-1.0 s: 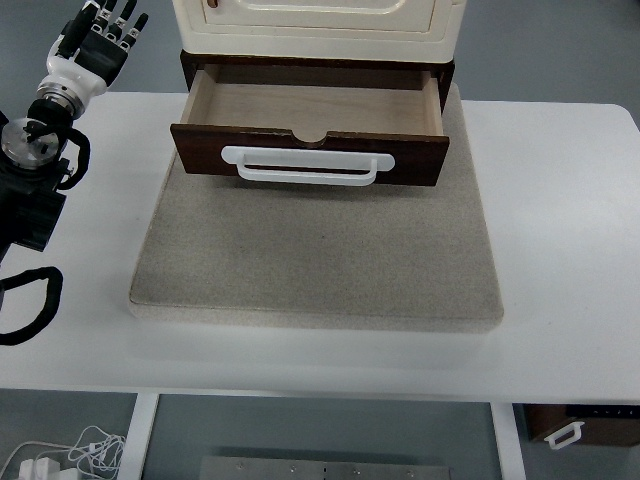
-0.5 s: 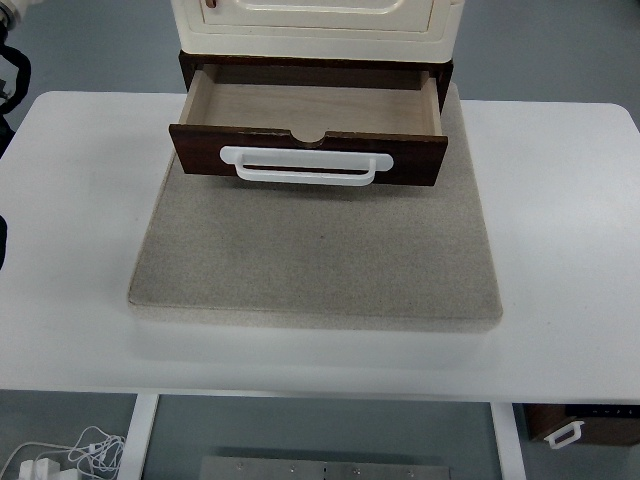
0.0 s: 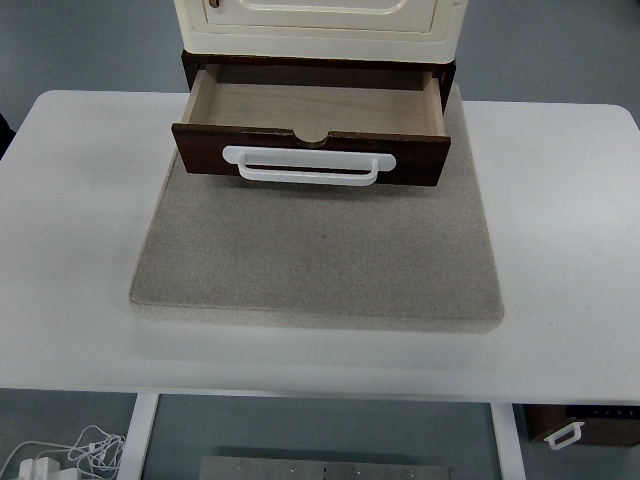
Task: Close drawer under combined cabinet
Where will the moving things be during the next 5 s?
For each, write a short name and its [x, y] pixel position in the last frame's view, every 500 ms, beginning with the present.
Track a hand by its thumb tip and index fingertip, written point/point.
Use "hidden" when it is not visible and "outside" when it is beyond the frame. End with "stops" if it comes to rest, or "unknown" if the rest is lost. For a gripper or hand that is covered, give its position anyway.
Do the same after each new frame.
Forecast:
dark wooden drawer with white handle: [311, 126] [311, 126] [311, 126] [311, 126] [311, 126] [311, 126] [311, 126] [312, 124] [313, 112] [314, 102] [315, 98]
black and white robot hand: outside outside outside [412, 150]/[485, 59] [367, 334]/[465, 268] [326, 345]/[402, 297] [317, 310]/[381, 264] [309, 285]/[368, 238] [301, 257]/[354, 210] [291, 229]/[336, 181] [284, 212]/[324, 164]

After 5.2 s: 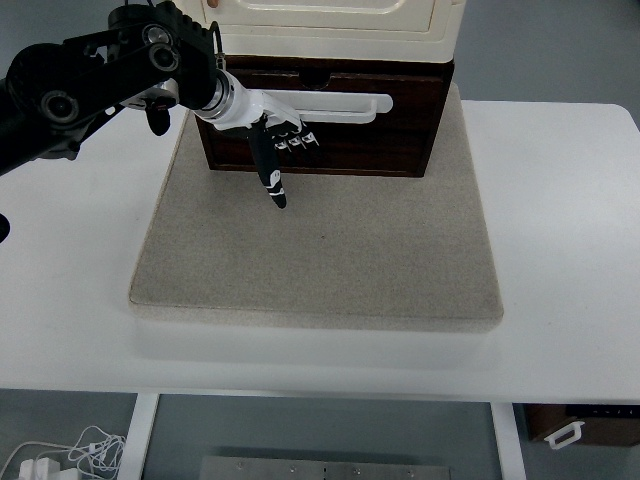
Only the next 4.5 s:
black and white robot hand: [282, 206]/[319, 157] [278, 200]/[314, 150] [283, 201]/[319, 149] [281, 198]/[316, 147] [294, 186]/[332, 132] [373, 134]/[423, 62] [424, 37]/[474, 0] outside outside outside

